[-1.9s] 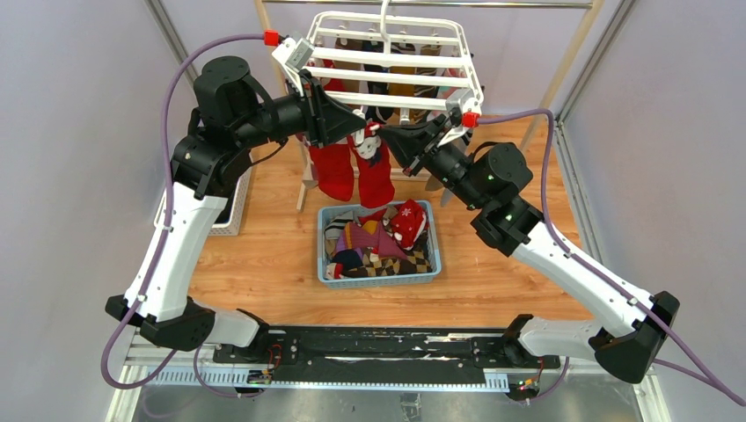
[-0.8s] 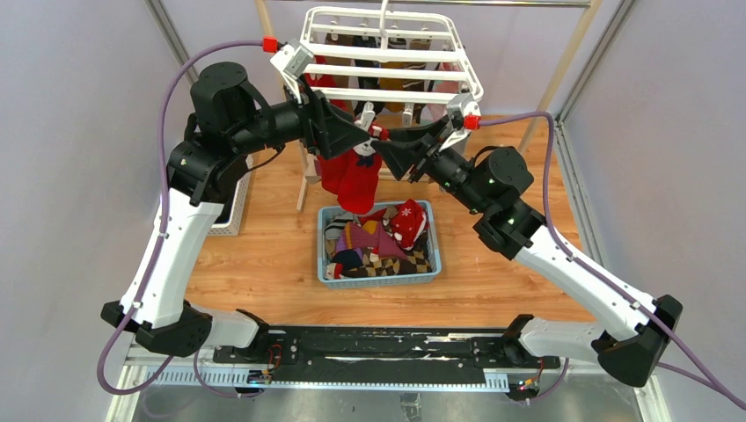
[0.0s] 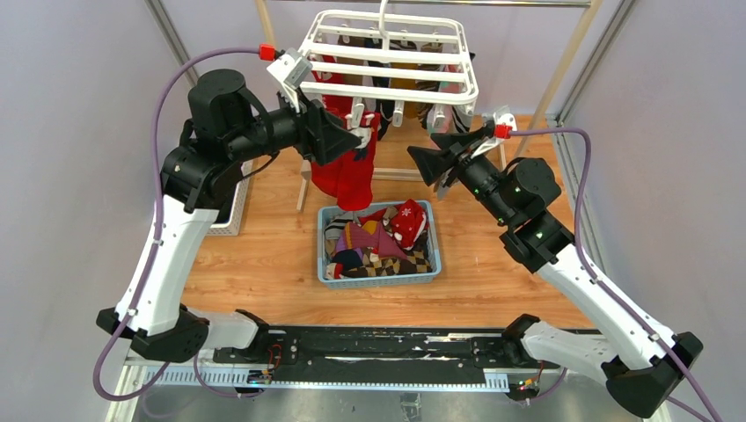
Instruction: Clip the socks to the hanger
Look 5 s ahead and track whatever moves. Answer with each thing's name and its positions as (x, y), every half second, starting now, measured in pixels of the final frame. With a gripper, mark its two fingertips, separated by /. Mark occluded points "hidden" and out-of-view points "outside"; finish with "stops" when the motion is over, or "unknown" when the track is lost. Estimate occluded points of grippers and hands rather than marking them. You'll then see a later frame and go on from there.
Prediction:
red sock with white face: (359, 163) (360, 152) (367, 160) (377, 158) (383, 163) (364, 160) (348, 158) (345, 159) (345, 158) (345, 156) (344, 151)
robot's left gripper: (344, 123)/(361, 138) (341, 127)/(359, 143) (341, 129)/(358, 145) (341, 130)/(358, 145) (341, 130)/(358, 146) (340, 139)/(357, 156) (362, 120)/(376, 130) (366, 116)/(380, 125) (368, 116)/(381, 124) (369, 114)/(379, 121) (371, 111)/(375, 113)
robot's right gripper: (410, 145)/(430, 134) (381, 143)/(405, 132) (392, 120)/(414, 112) (406, 116)/(410, 115) (410, 122)/(414, 120) (388, 133)/(392, 131) (366, 133)/(370, 131) (360, 135)/(363, 133) (358, 135)/(361, 133) (356, 135)/(359, 133) (360, 147)/(375, 138)

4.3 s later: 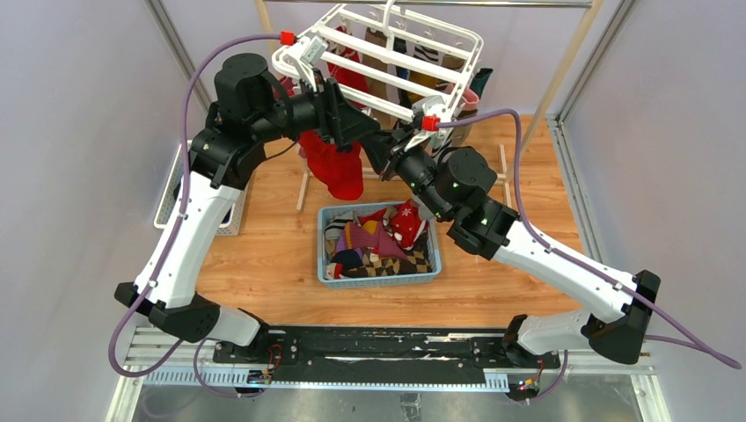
red snowflake Santa sock: (407, 224) (407, 224) (407, 224) (406, 225) (405, 226) (391, 237) (371, 253) (351, 268) (337, 281) (347, 279) (347, 279)
robot's right gripper: (357, 134)/(360, 132) (352, 141)/(364, 134) (391, 172)/(406, 163) (405, 223)/(422, 218) (406, 224)/(418, 222) (406, 220)/(406, 220) (397, 199)/(397, 199) (342, 241)/(345, 239) (345, 273)/(360, 265) (364, 268)/(379, 266) (362, 261)/(377, 262)

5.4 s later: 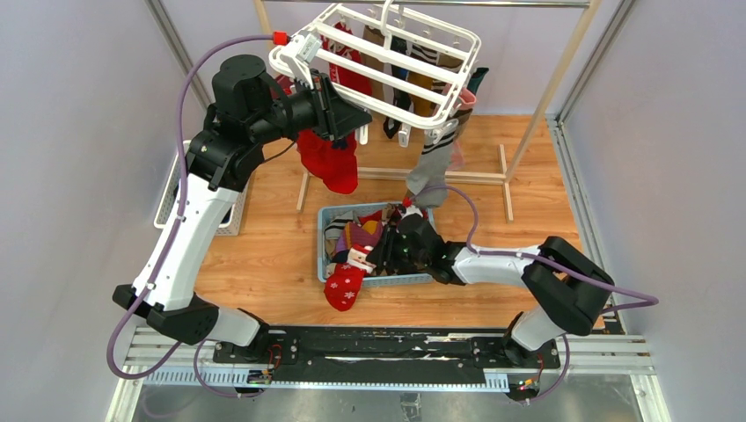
red snowflake Santa sock: (347, 279) (350, 276) (356, 270) (360, 241) (364, 205) (368, 196) (372, 194) (374, 189) (375, 187) (373, 192) (371, 193)
robot's right gripper: (368, 257)/(376, 258) (373, 249)/(374, 250) (371, 240)/(371, 240) (378, 184)/(379, 184) (374, 165)/(374, 165) (383, 152)/(383, 151) (385, 159)/(386, 158) (388, 150)/(388, 150) (389, 151)/(389, 151) (391, 158)/(391, 158) (384, 157)/(384, 157)

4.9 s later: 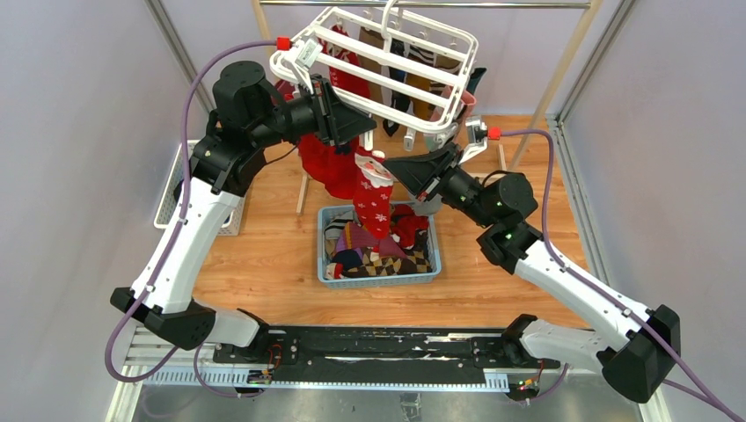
red sock with white face: (342, 155) (342, 157) (342, 157) (343, 157) (344, 159) (343, 159) (345, 159) (348, 159) (349, 160) (352, 162) (356, 160)
red snowflake Santa sock: (372, 196) (372, 188) (375, 188) (377, 188) (379, 189) (382, 183) (392, 180) (387, 180) (381, 179) (387, 175) (393, 169)
robot's left gripper: (373, 120)/(376, 122) (375, 120)/(378, 122) (375, 120)/(378, 122) (375, 120)/(378, 122) (377, 121)/(380, 124) (378, 124)/(380, 126) (378, 124)/(380, 126) (375, 123)/(384, 132) (373, 125)/(383, 134) stops
robot's right gripper: (385, 160)/(385, 159) (385, 150)/(385, 150) (388, 144)/(388, 144) (384, 160)/(384, 159) (391, 149)/(391, 149) (393, 144)/(393, 143) (397, 139)/(397, 138) (397, 140)/(397, 139) (405, 153)/(406, 146) (419, 162)/(430, 155) (428, 137)/(444, 129)

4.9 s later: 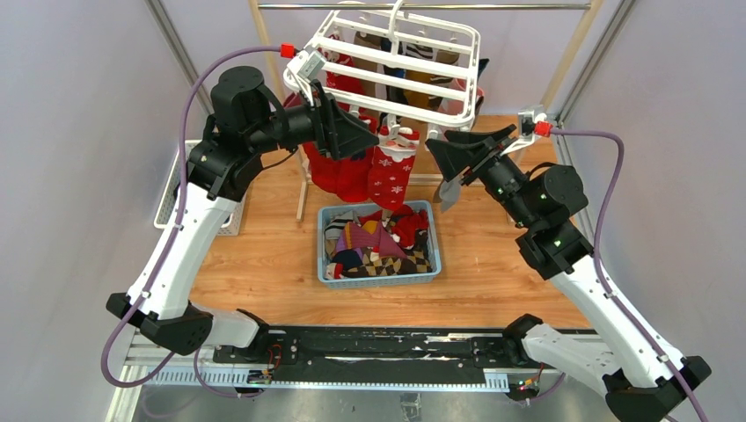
red sock with white face: (356, 160) (357, 161) (361, 161) (366, 161) (359, 158) (341, 148) (336, 147) stops
red snowflake Santa sock: (393, 169) (393, 170) (398, 168) (401, 170) (387, 168) (366, 160) (361, 160) stops
robot's left gripper: (368, 127)/(379, 138) (368, 127)/(379, 138) (367, 126)/(378, 137) (367, 127)/(378, 138) (369, 144)/(379, 156) (371, 148)/(379, 157) (378, 136)/(389, 147) (387, 138)/(393, 149) (390, 139)/(393, 148) (392, 140)/(394, 144) (387, 139)/(391, 142)
robot's right gripper: (429, 138)/(445, 131) (427, 134)/(441, 128) (427, 135)/(433, 133) (434, 139)/(436, 138) (398, 150)/(400, 149) (375, 155)/(377, 154) (368, 165)/(369, 164) (364, 163)/(365, 162) (364, 164)/(365, 163) (366, 165)/(367, 162) (389, 184)/(400, 175)

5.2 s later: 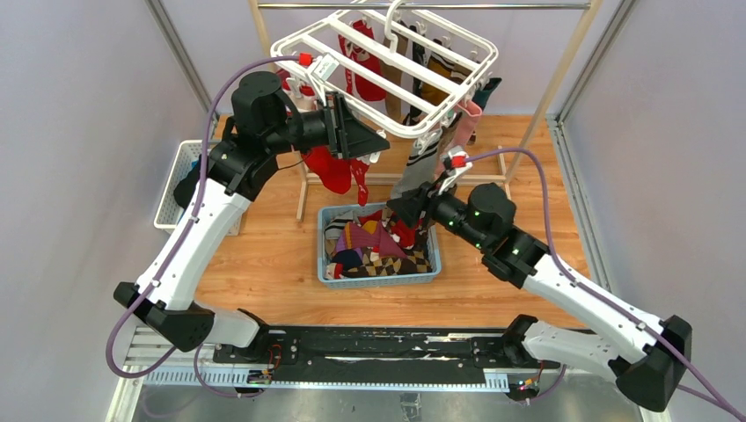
purple sock with orange stripes: (369, 241) (368, 240) (366, 239) (377, 241) (389, 244) (402, 253) (408, 260) stops
robot's right gripper: (389, 200)/(401, 193) (381, 234)/(395, 226) (384, 245)/(392, 241) (399, 221)/(399, 221) (413, 227)/(413, 227) (450, 249)/(454, 248) (395, 252)/(409, 240) (362, 266)/(370, 252) (366, 263)/(371, 253) (374, 239)/(375, 239) (369, 266)/(374, 253)

